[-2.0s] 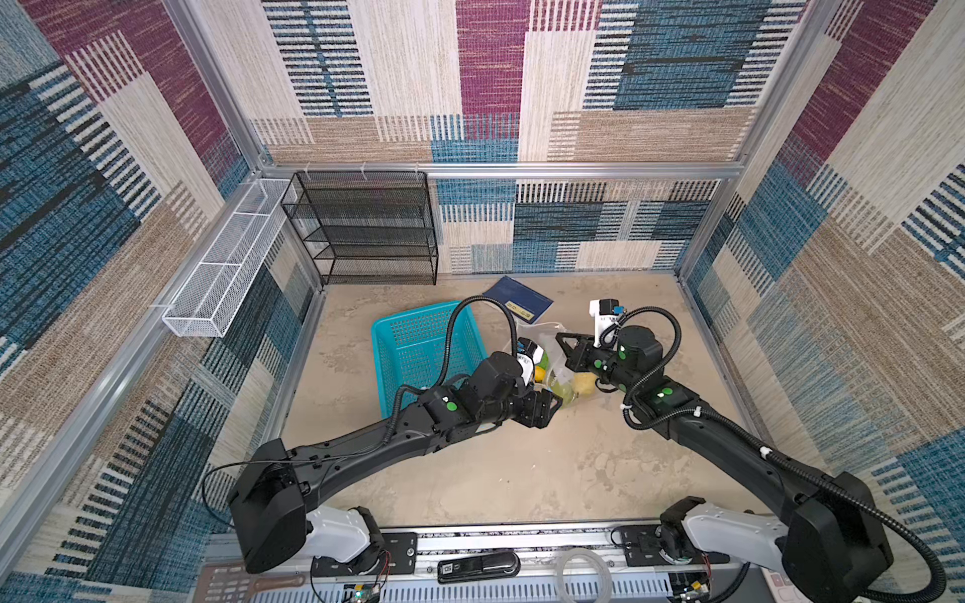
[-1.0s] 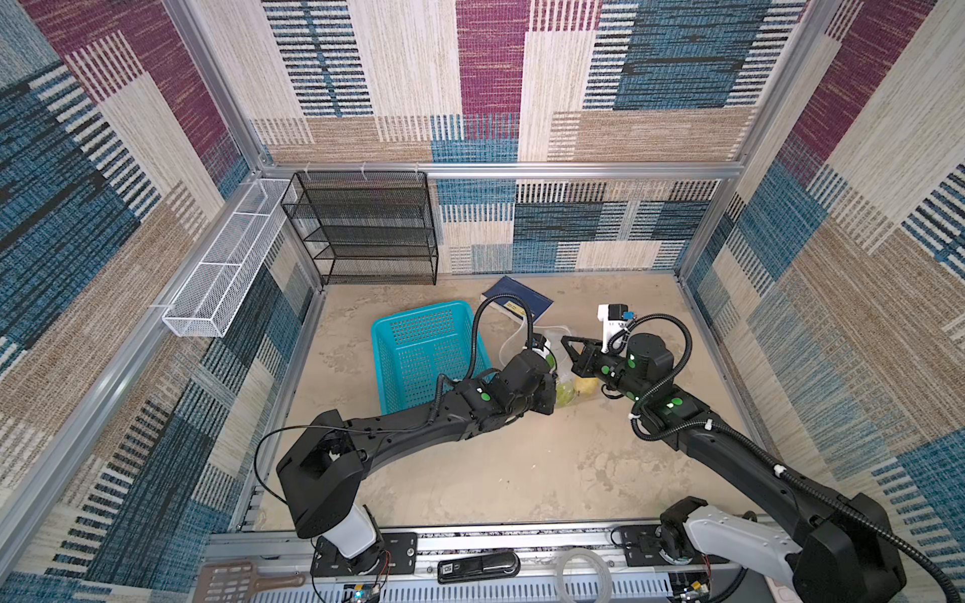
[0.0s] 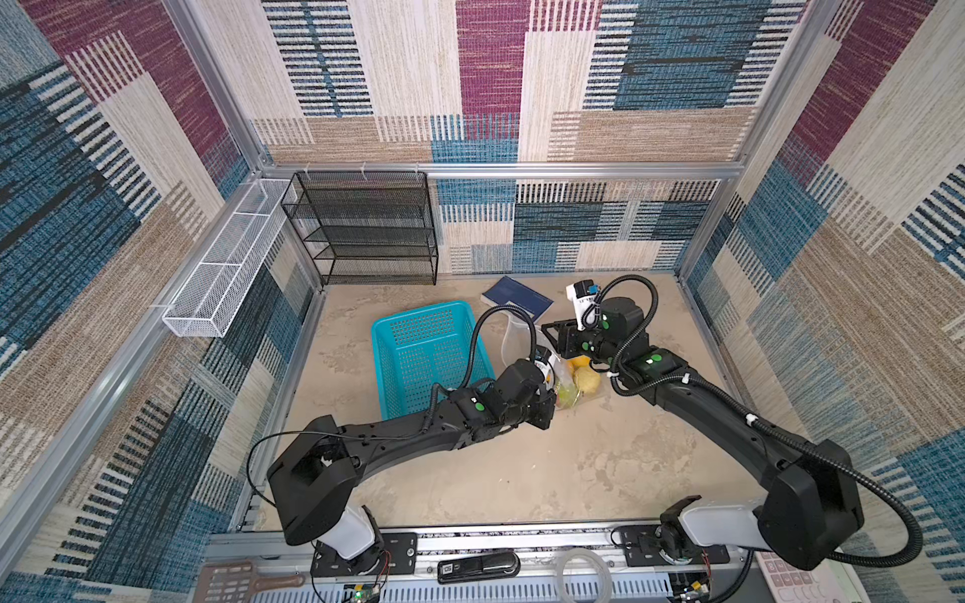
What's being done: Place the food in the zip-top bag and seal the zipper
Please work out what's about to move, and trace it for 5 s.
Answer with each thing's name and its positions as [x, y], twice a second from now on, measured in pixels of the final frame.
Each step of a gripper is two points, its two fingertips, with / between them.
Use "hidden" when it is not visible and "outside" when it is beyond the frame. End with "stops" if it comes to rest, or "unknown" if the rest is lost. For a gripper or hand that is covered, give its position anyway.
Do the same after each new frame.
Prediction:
clear zip-top bag of toy fruit: [552, 363] [552, 363] [558, 351] [544, 345] [552, 353] stops
robot's left gripper: [553, 399]/[555, 400] [550, 396]/[552, 397] [542, 365]/[544, 367] [525, 320]/[527, 322] [529, 344]/[530, 346] [538, 355]/[539, 358] [539, 355]/[540, 357] [538, 352]/[540, 354] [509, 348]/[538, 382] [517, 339]/[538, 360] [532, 333]/[533, 334]
robot's right gripper: [542, 327]/[554, 325] [539, 333]/[540, 333] [567, 303]/[568, 303] [584, 297]/[586, 296] [564, 334]/[585, 326] [558, 349]/[576, 325] [547, 362]/[557, 340] [551, 353]/[551, 352] [551, 350]/[551, 349] [549, 350]/[549, 348] [552, 335]/[553, 334]

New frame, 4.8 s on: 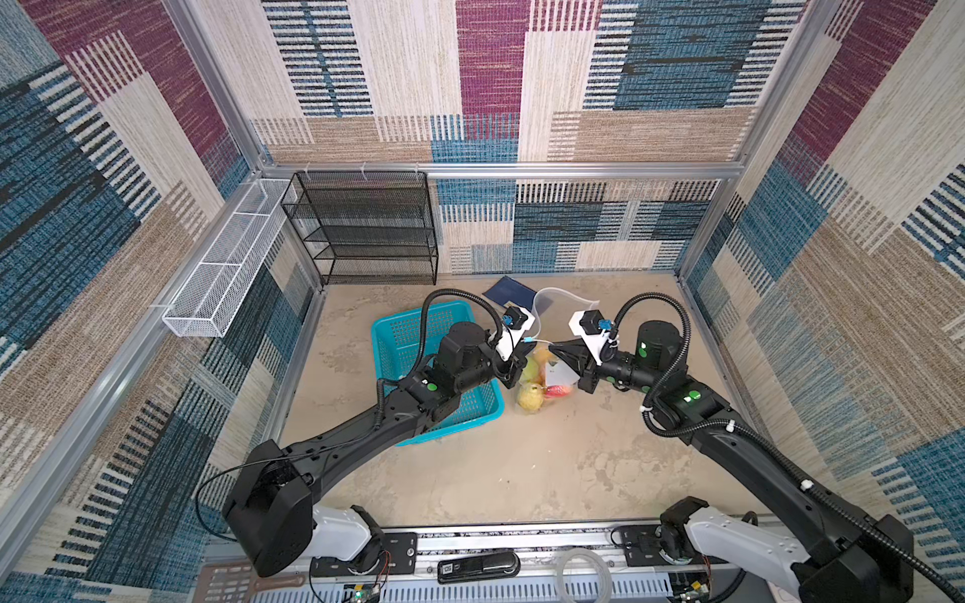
clear zip-top bag of toy fruit: [552, 356] [548, 366] [545, 375] stops
robot's left gripper: [534, 342]/[535, 343] [531, 319]/[532, 320] [534, 339]/[535, 339] [537, 349]/[537, 350] [537, 354]/[538, 354] [536, 352]/[536, 353] [535, 351]/[535, 352] [531, 347]/[536, 353] [532, 350]/[533, 350] stops
robot's right gripper: [549, 347]/[550, 346] [551, 334]/[552, 332] [550, 343]/[561, 322] [536, 347]/[542, 324] [531, 350]/[534, 336] [530, 354]/[533, 342] [531, 350]/[532, 347] [531, 349]/[532, 346] [532, 347]/[533, 343] [542, 350]/[543, 346] [538, 342]/[540, 339]

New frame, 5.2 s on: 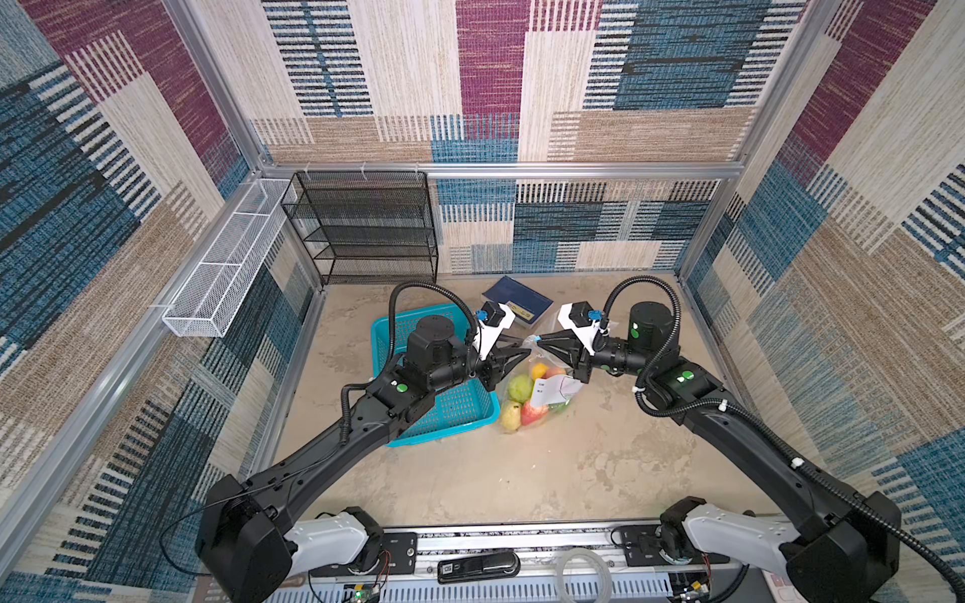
clear zip-top bag of toy fruit: [541, 380] [541, 380] [541, 380] [541, 380] [543, 372] [530, 357] [523, 349] [521, 348] [521, 349] [530, 345] [547, 334]
robot's left gripper: [522, 342]/[529, 351] [525, 329]/[535, 342] [534, 334]/[538, 340] [532, 337]/[533, 337] [527, 311]/[527, 311] [502, 287]/[503, 287] [475, 277]/[475, 277] [476, 283]/[477, 283] [480, 288]/[480, 288] [480, 289]/[481, 290] [435, 321]/[469, 321]
robot's right gripper: [538, 343]/[539, 339] [538, 346]/[539, 342] [538, 347]/[539, 344] [538, 346]/[539, 342] [548, 337]/[549, 333] [561, 344]/[563, 342] [572, 361]/[574, 358] [564, 365]/[581, 348] [538, 332]/[556, 313] [534, 327]/[534, 326] [563, 306]/[564, 305]

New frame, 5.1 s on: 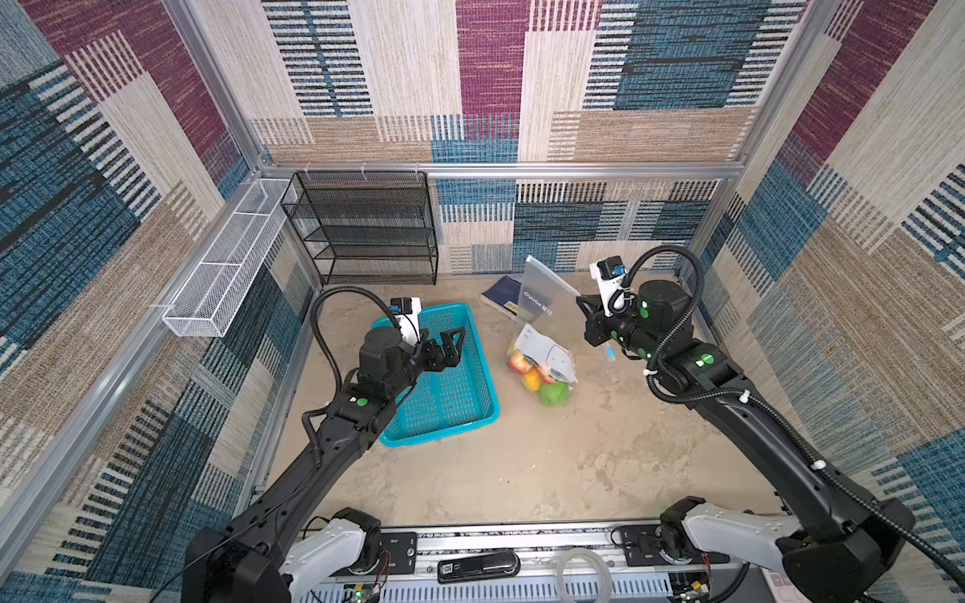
clear zip-top bag of toy fruit: [550, 332] [602, 318] [565, 351] [538, 366] [517, 377] [523, 374] [523, 374] [527, 376] [541, 377] [558, 377] [561, 377]
teal plastic basket: [431, 371] [431, 371] [431, 371] [431, 371] [431, 371] [431, 371] [431, 371] [431, 367] [442, 366] [455, 368] [455, 368]
robot's left gripper: [428, 331]/[463, 330] [414, 352]/[449, 347] [409, 354]/[444, 347] [401, 358]/[437, 350] [387, 364]/[423, 353] [329, 392]/[365, 369] [325, 398]/[360, 377] [341, 370]/[375, 359] [357, 367]/[392, 363] [351, 366]/[388, 361] [350, 378]/[386, 370]
robot's right gripper: [578, 299]/[580, 298] [595, 291]/[597, 291] [530, 344]/[531, 344] [486, 375]/[487, 375] [466, 350]/[482, 343] [560, 326]/[595, 322] [553, 357]/[583, 350] [533, 352]/[561, 339] [539, 358]/[571, 346] [565, 352]/[600, 347] [570, 326]/[606, 322]

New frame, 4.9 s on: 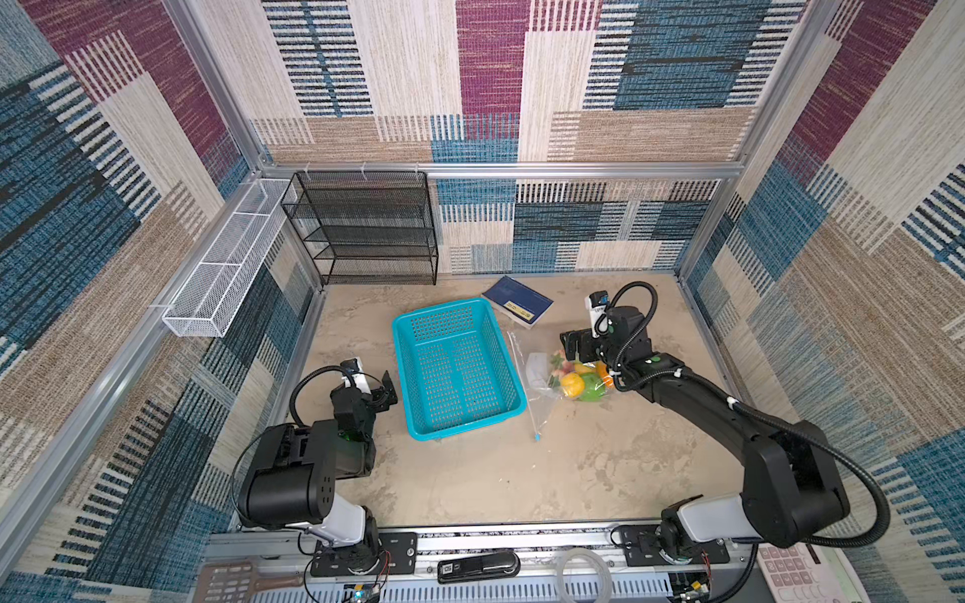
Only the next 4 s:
robot's left gripper: [351, 381]/[386, 373] [350, 370]/[387, 363] [356, 364]/[392, 359] [356, 365]/[393, 360] [364, 359]/[400, 357] [368, 361]/[403, 360] [372, 360]/[401, 360] [378, 359]/[396, 360] [370, 359]/[405, 360]
robot's right gripper: [563, 335]/[598, 329] [623, 335]/[661, 342] [630, 357]/[667, 365] [625, 355]/[663, 357] [621, 352]/[659, 351] stops

